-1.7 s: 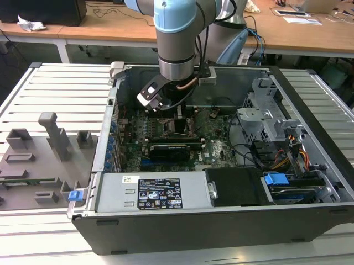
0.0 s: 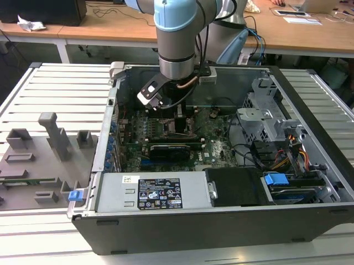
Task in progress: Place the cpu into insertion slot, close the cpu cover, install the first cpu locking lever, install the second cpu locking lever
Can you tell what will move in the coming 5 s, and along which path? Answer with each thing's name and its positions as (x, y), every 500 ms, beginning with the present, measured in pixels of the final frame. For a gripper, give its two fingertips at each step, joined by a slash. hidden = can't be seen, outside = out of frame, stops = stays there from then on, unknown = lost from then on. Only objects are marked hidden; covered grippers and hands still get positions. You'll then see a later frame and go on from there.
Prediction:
gripper: (180, 134)/(178, 121) (180, 131)/(179, 122) (179, 127)/(179, 126) (179, 125)/(179, 125) (179, 124)/(179, 124) (179, 123)/(179, 123) (180, 122)/(180, 122) (180, 119)/(180, 119) (180, 118)/(180, 117) stops

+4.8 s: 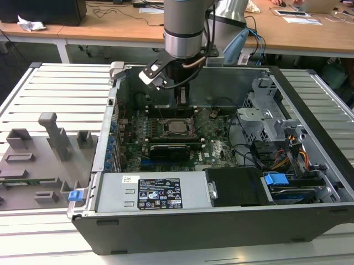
gripper: (180, 116)/(180, 116) (180, 114)/(180, 114) (181, 112)/(181, 112) (181, 109)/(181, 109) (181, 106)/(181, 106) (183, 106)/(183, 106) (183, 103)/(183, 103) (184, 102)/(184, 102) (185, 101)/(185, 101) (186, 100)/(186, 100) (186, 98)/(186, 98)

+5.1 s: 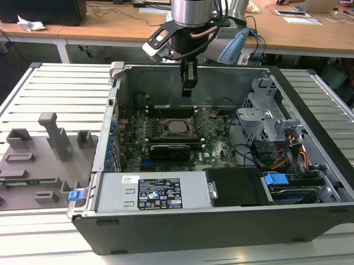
gripper: (186, 98)/(186, 98) (187, 97)/(187, 97) (187, 96)/(187, 96) (188, 96)/(188, 96) (188, 96)/(188, 96) (188, 96)/(188, 96) (188, 96)/(188, 95) (190, 96)/(190, 95) (193, 96)/(193, 95) stops

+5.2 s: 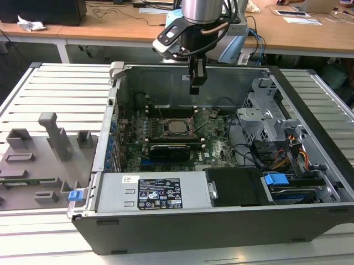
gripper: (194, 95)/(194, 95) (194, 95)/(194, 95) (194, 95)/(194, 95) (194, 95)/(194, 95) (196, 95)/(196, 95) (198, 95)/(198, 95) (201, 96)/(200, 96) (201, 100)/(201, 100) (204, 105)/(204, 105) (209, 109)/(209, 109) (209, 111)/(209, 111)

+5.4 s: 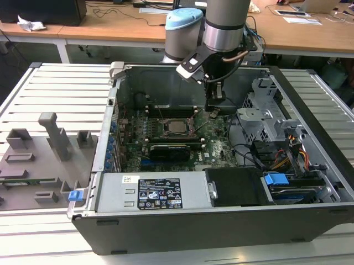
metal cpu cover: (199, 120) (199, 120) (199, 120) (199, 120) (199, 120) (199, 120) (199, 120) (198, 120) (195, 119) (193, 118) (192, 118)
gripper: (209, 112)/(209, 112) (209, 112)/(209, 112) (211, 113)/(211, 113) (214, 113)/(214, 113) (215, 114)/(215, 114) (214, 116)/(214, 116) (213, 117)/(213, 116) (210, 117)/(210, 116) (205, 117)/(205, 116) (203, 117)/(203, 116) (201, 117)/(201, 116)

